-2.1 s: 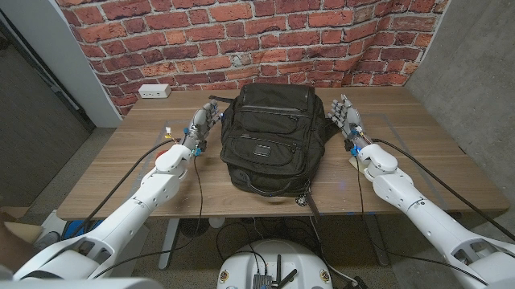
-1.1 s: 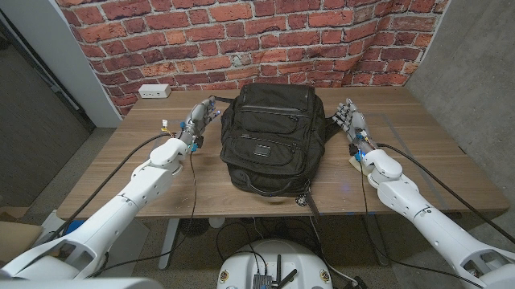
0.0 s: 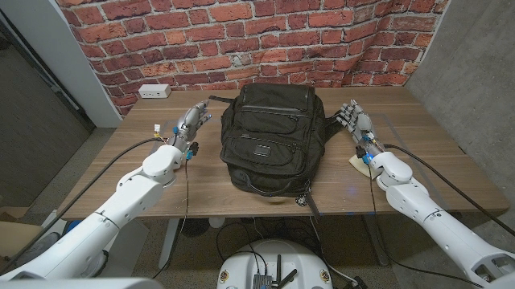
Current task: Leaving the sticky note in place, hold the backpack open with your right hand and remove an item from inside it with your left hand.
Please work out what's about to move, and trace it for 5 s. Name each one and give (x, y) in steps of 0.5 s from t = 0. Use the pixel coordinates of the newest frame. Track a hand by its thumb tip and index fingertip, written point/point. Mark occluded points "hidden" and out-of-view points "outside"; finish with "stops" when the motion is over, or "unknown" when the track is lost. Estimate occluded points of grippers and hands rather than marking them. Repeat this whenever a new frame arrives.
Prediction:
right robot hand: (337, 118)/(344, 104) (336, 116)/(342, 102) (333, 115)/(338, 100) (332, 115)/(336, 100) (332, 115)/(334, 100) (329, 116)/(331, 104) (325, 119)/(328, 109) (319, 129)/(324, 114) (312, 139)/(320, 118) (307, 150)/(315, 126) (303, 163)/(310, 136)

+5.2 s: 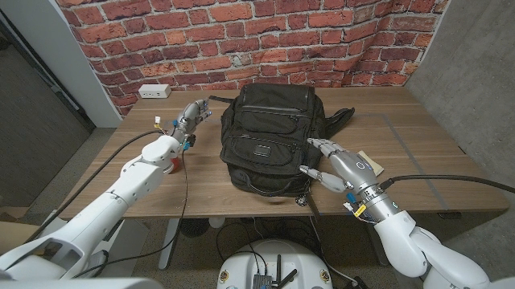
left robot hand: (210, 112)/(207, 100) (208, 113)/(205, 100) (206, 113)/(203, 100) (206, 113)/(203, 100) (206, 114)/(202, 101) (205, 114)/(201, 101) (204, 114)/(201, 102) (204, 116)/(200, 103) stops
right robot hand: (301, 168)/(308, 140) (298, 174)/(303, 144) (296, 179)/(297, 148) (295, 183)/(292, 151) (294, 183)/(288, 153) (292, 182)/(285, 153) (290, 180)/(283, 153) (288, 177)/(282, 153) (287, 174)/(281, 153) (286, 170)/(281, 153) (285, 166)/(281, 153)

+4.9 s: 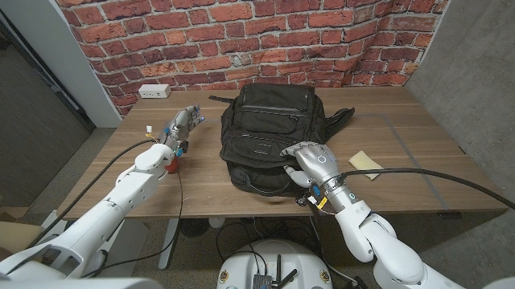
right robot hand: (285, 167)/(281, 153) (286, 161)/(282, 152) (287, 157)/(285, 149) (289, 152)/(287, 145) (291, 144)/(290, 137) (294, 138)/(294, 131) (297, 131)/(298, 124) (300, 124)/(302, 117) (303, 116)/(307, 108) (305, 108)/(309, 100) (304, 99)/(309, 92)

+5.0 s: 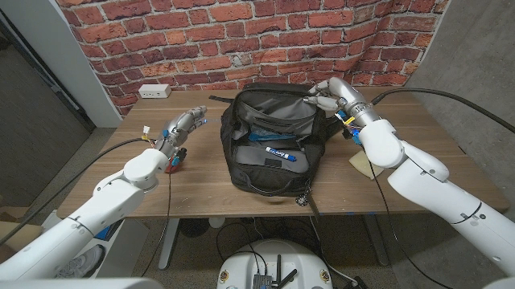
left robot hand: (206, 120)/(205, 108) (211, 121)/(211, 110) (216, 124)/(218, 112) (222, 124)/(224, 113) (227, 124)/(229, 115) (231, 126)/(233, 116) (235, 130)/(236, 118) (239, 132)/(242, 120) (246, 134)/(251, 120) (252, 136)/(259, 120) (256, 138)/(265, 120)
right robot hand: (304, 99)/(309, 92) (304, 93)/(309, 85) (305, 88)/(311, 79) (305, 85)/(311, 77) (305, 82)/(311, 74) (305, 80)/(311, 72) (305, 78)/(311, 70) stops

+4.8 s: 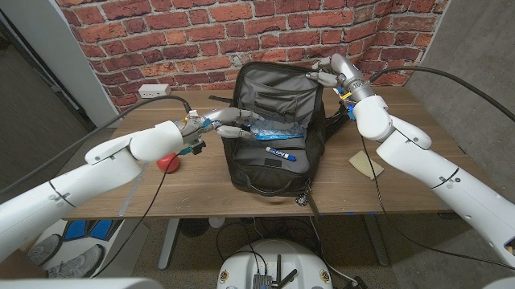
left robot hand: (255, 137)/(263, 120) (257, 139)/(269, 120) (257, 141)/(273, 123) (261, 144)/(279, 127) (263, 146)/(284, 131) (267, 149)/(288, 137) (269, 153)/(292, 143) (271, 157)/(294, 147) (273, 159)/(294, 150) (276, 160)/(294, 153) (278, 160)/(294, 154)

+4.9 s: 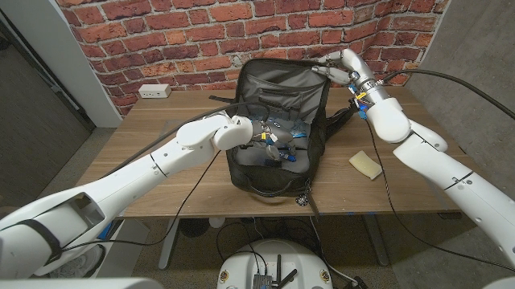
left robot hand: (278, 160)/(295, 154) (278, 159)/(293, 155) (278, 158)/(290, 156) (277, 158)/(287, 156) (275, 158)/(285, 155) (276, 157)/(286, 154) (278, 155)/(287, 151) (279, 154)/(288, 149) (279, 153)/(287, 149) (277, 153)/(285, 148) (274, 153)/(281, 147)

